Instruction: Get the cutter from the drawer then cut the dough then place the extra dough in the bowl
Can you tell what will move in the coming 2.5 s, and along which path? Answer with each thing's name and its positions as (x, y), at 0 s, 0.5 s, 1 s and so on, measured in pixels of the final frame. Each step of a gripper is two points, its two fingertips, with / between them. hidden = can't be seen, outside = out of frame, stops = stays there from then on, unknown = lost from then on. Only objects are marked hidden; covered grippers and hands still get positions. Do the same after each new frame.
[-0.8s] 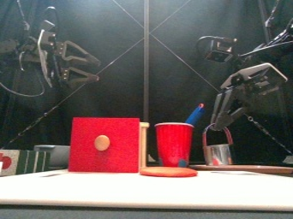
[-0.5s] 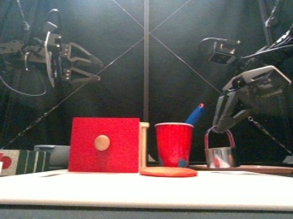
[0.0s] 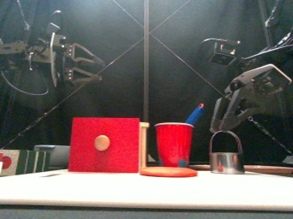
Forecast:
left gripper: (105, 65)/(102, 79) (111, 89)/(104, 98) (118, 120)/(111, 123) (121, 136)/(114, 138) (120, 139)/(113, 141) (118, 140)/(111, 142)
right gripper: (212, 131)/(221, 131) (176, 112)/(181, 114) (143, 113)/(148, 117) (119, 136)/(123, 140) (114, 141)/(117, 144) (114, 140)/(116, 142)

